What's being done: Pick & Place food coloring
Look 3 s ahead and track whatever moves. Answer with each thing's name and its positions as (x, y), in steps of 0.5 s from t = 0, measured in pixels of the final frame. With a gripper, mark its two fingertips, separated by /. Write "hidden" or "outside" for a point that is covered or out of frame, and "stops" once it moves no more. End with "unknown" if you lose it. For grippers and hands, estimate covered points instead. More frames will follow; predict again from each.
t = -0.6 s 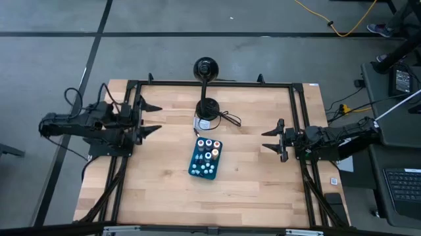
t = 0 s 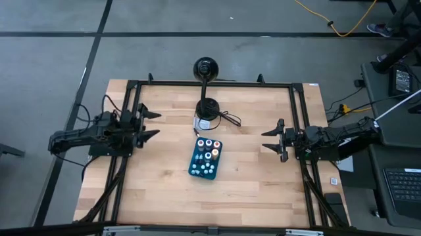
robot's left gripper: (161, 116)/(159, 131) (160, 105)/(163, 117) (163, 109)/(167, 122) (165, 113)/(168, 126) stops

